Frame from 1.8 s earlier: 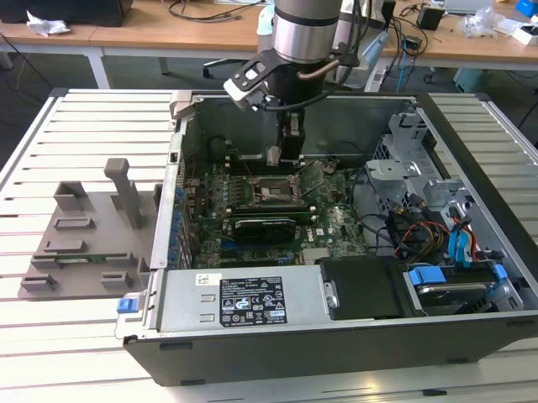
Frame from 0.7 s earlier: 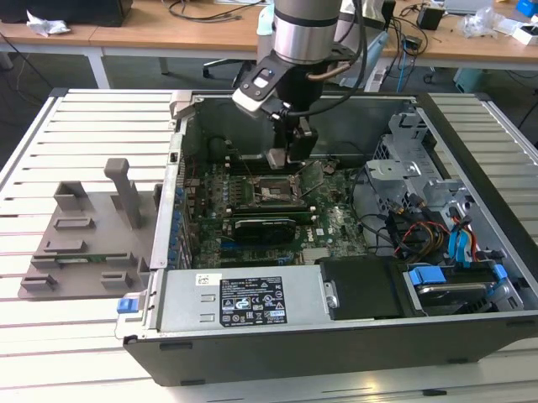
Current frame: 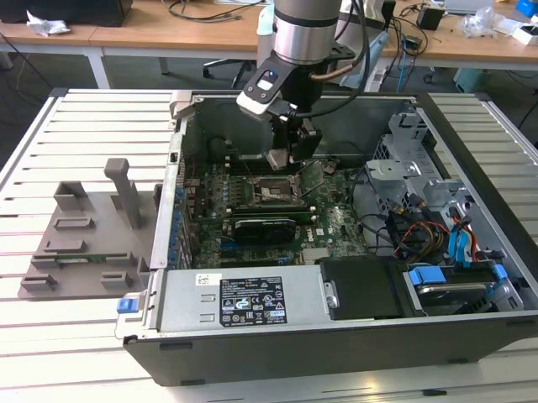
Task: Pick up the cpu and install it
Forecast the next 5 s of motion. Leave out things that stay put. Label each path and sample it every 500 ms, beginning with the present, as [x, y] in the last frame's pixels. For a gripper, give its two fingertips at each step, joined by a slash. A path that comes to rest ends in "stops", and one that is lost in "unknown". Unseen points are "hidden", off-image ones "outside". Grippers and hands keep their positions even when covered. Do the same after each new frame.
square silver CPU chip: [282, 157] [281, 160] [281, 162] [280, 163] [280, 164] stops

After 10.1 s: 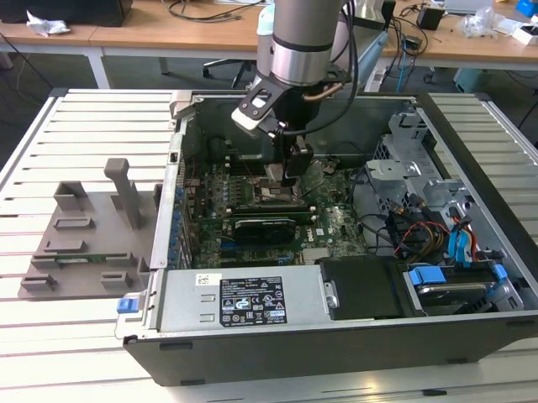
square silver CPU chip: [280, 172] [280, 174] [279, 177] [279, 178] [278, 178] [278, 180] [277, 182] [276, 185] stops
gripper: [286, 185]/[279, 168] [286, 187]/[279, 170] [285, 189]/[279, 172] [283, 191]/[279, 174] [283, 190]/[279, 173] [282, 190]/[278, 173] [278, 195]/[275, 177] [278, 198]/[274, 180] stops

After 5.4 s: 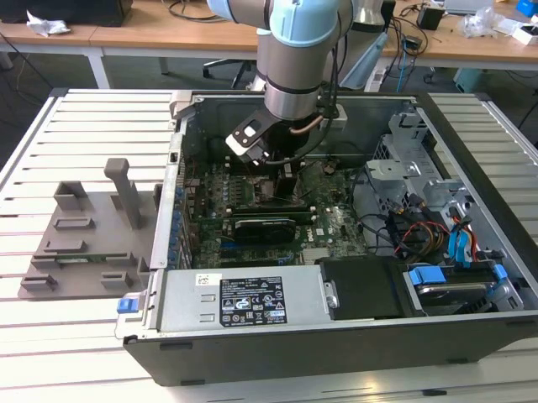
gripper: [278, 201]/[275, 181] [278, 200]/[274, 180] [278, 199]/[275, 180] [279, 196]/[275, 177] [276, 193]/[274, 182] [271, 191]/[271, 190] [275, 191]/[275, 191] [279, 191]/[279, 190] [280, 185]/[280, 185] [280, 179]/[280, 179] [281, 177]/[281, 177]

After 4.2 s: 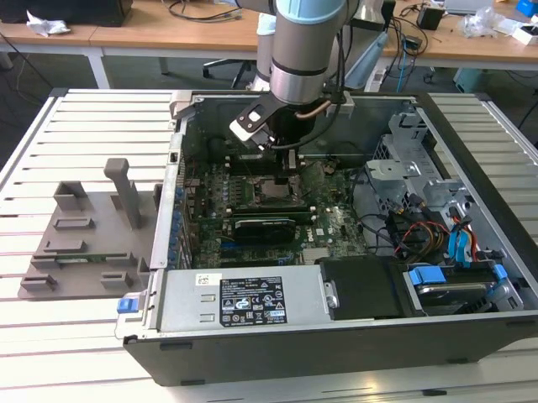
gripper: [280, 183]/[280, 183] [280, 178]/[280, 178] [281, 177]/[281, 176] [281, 176]/[281, 176] [281, 174]/[281, 174] [281, 173]/[281, 173] [282, 169]/[281, 169] [282, 167]/[282, 167] [282, 163]/[282, 163] [283, 157]/[283, 156] [284, 153]/[284, 152]

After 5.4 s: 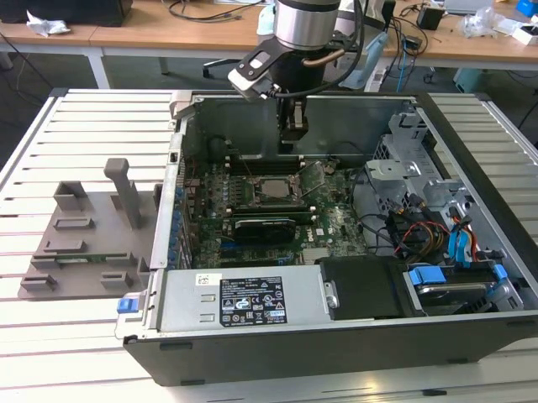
gripper: [284, 153]/[284, 152] [284, 153]/[284, 152] [284, 152]/[284, 152] [286, 152]/[286, 152] [292, 152]/[292, 152] [300, 152]/[300, 152] [305, 152]/[304, 152] [308, 152]/[308, 152] [314, 152]/[314, 152] [319, 152]/[319, 152] [339, 152]/[339, 151]

